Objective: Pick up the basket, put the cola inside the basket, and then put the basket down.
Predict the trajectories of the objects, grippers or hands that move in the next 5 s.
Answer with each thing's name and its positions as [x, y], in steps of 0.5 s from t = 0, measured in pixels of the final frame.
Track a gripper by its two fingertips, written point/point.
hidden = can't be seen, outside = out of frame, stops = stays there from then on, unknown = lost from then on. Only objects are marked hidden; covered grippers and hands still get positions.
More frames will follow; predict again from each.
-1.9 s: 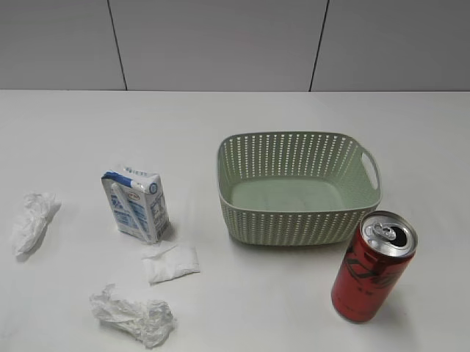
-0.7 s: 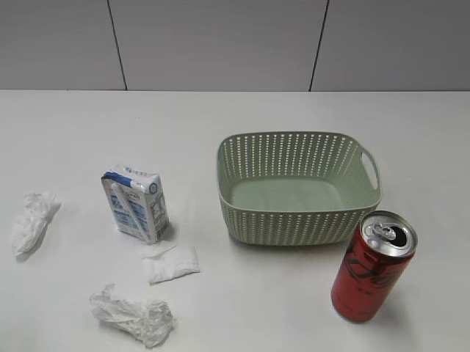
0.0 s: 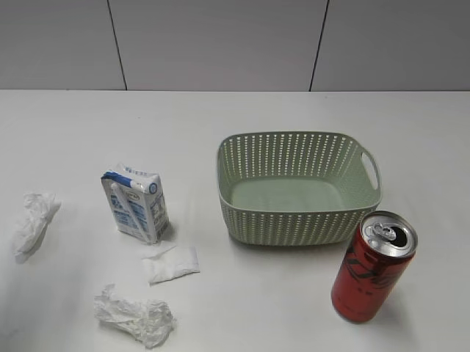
green plastic basket: [298, 188] [298, 188] [298, 188] [298, 188] [298, 188] [297, 188] [299, 186] [282, 178] [280, 178] [280, 175] [273, 152]
robot's left gripper: outside [137, 114]/[175, 114] [214, 165]/[251, 164] [222, 195]/[252, 194] [231, 190]/[250, 189] [233, 197]/[248, 197] [243, 178]/[243, 178] [226, 169]/[226, 169] [213, 168]/[243, 165] [226, 183]/[232, 182] [212, 152]/[212, 152]

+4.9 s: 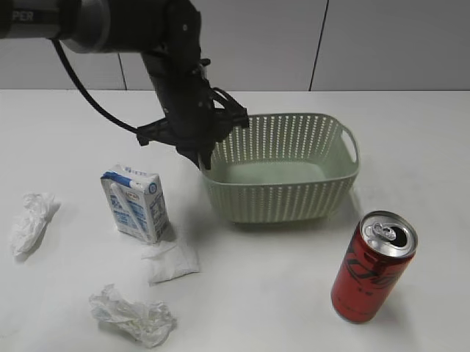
green plastic basket: [279, 167] [255, 105] [227, 171] [209, 223] [201, 253] [196, 269] [202, 260] [204, 259] [205, 258] [206, 257] [216, 235]
red cola can: [373, 266] [373, 266] [373, 266] [373, 266] [373, 266] [373, 266] [373, 266] [375, 266] [376, 266] [377, 267] [392, 260]
robot's left gripper: [224, 172]/[224, 172] [192, 111]/[192, 111] [138, 132]/[138, 132] [125, 236]/[125, 236] [131, 241]/[131, 241] [126, 260]/[126, 260] [127, 259]/[127, 259] [128, 259]/[128, 259] [131, 259]/[131, 259] [131, 258]/[131, 258] [137, 233]/[137, 233]
robot's right gripper: outside outside outside outside outside [437, 208]/outside [351, 220]/[414, 212] [358, 254]/[421, 245] [354, 251]/[408, 244] [353, 259]/[406, 252] [364, 261]/[410, 253]

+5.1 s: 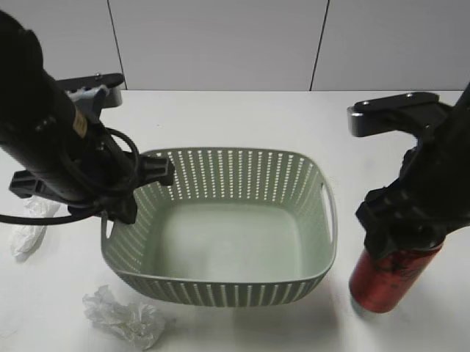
green plastic basket: [220, 227] [274, 179] [302, 202] [296, 196] [292, 193] [290, 195] [295, 191] [286, 174] [273, 186] [276, 185] [278, 185]
red cola can: [397, 256] [464, 125] [393, 65] [351, 132] [324, 178] [324, 184] [328, 178] [317, 158] [304, 173] [305, 172] [308, 171]
robot's left gripper: [143, 223]/[143, 223] [199, 177]/[199, 177] [233, 200]/[233, 200] [226, 192]/[226, 192] [226, 192]/[226, 192] [225, 194]/[225, 194] [232, 196]/[232, 196] [218, 177]/[218, 177] [214, 193]/[214, 193] [218, 185]/[222, 184] [208, 164]/[247, 156]
robot's right gripper: [376, 253]/[422, 243] outside [379, 31]/[424, 29] [310, 164]/[346, 153] [304, 167]/[340, 156] [301, 132]/[342, 121] [439, 85]/outside outside outside outside outside

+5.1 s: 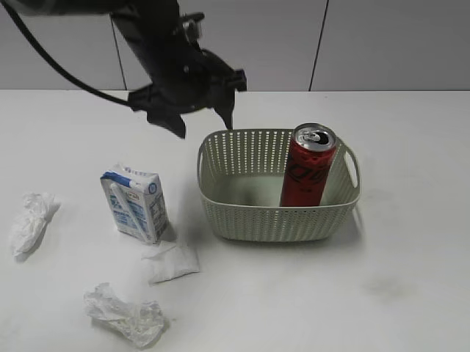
robot's left gripper: [203, 135]/[243, 126] [95, 35]/[135, 32] outside outside outside outside stops

